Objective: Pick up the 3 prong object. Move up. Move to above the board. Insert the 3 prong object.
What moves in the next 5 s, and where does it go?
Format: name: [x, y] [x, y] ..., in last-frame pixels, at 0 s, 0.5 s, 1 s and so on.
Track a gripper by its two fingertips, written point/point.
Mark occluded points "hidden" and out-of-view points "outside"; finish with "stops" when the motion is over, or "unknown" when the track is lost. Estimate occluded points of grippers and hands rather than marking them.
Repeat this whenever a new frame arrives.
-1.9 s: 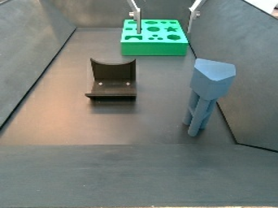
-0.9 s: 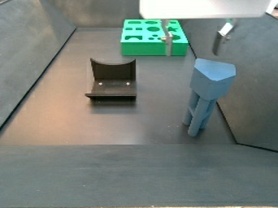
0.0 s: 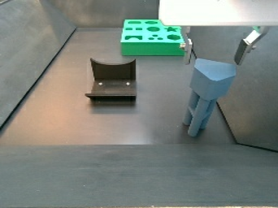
blue three-prong object: [208, 92] [208, 92] [208, 92] [208, 92] [209, 92] [213, 93] [215, 94] [223, 78] [231, 48] [225, 29] [215, 12]
gripper: [190, 62]/[234, 63] [194, 66]/[240, 67] [194, 66]/[241, 68] [188, 68]/[235, 74] [197, 78]/[226, 82] [205, 78]/[226, 81] [206, 79]/[227, 82] [211, 61]/[235, 64] [219, 32]/[243, 34] outside outside

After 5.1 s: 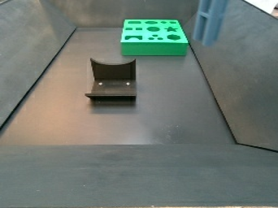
blue three-prong object: [213, 9] [185, 3] [168, 1] hidden hidden hidden hidden hidden [158, 3] [158, 6] [157, 10]

